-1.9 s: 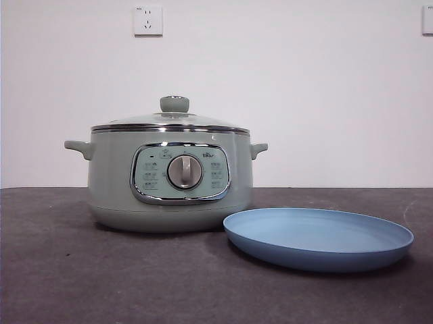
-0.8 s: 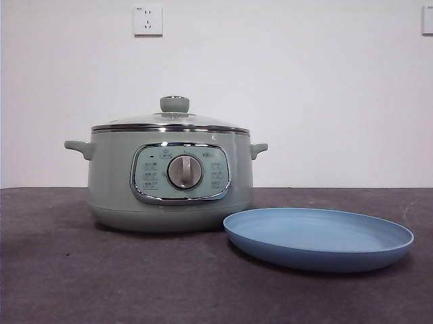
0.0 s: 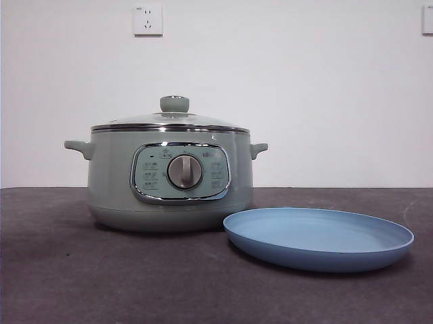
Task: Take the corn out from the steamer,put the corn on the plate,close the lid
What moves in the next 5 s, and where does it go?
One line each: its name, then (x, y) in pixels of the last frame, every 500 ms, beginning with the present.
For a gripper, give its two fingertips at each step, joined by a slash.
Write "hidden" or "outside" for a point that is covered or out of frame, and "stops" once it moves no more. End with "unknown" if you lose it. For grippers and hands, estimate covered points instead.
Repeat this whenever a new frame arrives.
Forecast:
glass lid with green knob: (170, 119) (170, 119) (170, 119) (170, 119) (170, 119) (170, 119) (170, 119) (170, 119) (170, 119) (166, 82) (131, 22)
left gripper: outside outside outside (82, 19)/(121, 10) (140, 68)/(179, 56) (158, 99)/(196, 96) (163, 108)/(198, 109) (169, 111)/(193, 111) (169, 111)/(193, 111) (161, 67)/(188, 66) outside

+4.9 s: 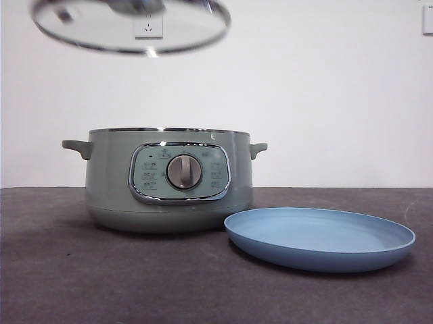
yellow corn cob: hidden hidden hidden hidden hidden hidden hidden (353, 137) (323, 225) (322, 229) (321, 228)
right gripper: outside outside (177, 52)/(231, 83) (135, 136)/(189, 144) (141, 170)/(184, 174) (147, 155)/(177, 158) outside (313, 137)/(351, 133) (290, 218)/(326, 217) (289, 198)/(336, 204) (288, 126)/(359, 152)

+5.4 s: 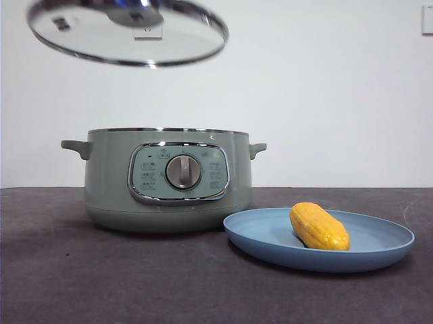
glass lid with green knob: (128, 30) (157, 76) (168, 107) (169, 117) stops
left gripper: outside (155, 57)/(182, 56) (167, 94)/(191, 93) (169, 108)/(192, 107) (169, 108)/(193, 108) (169, 111)/(193, 111) (169, 111)/(193, 111) (161, 109)/(196, 108) (147, 85)/(189, 76) (116, 33)/(161, 14) outside

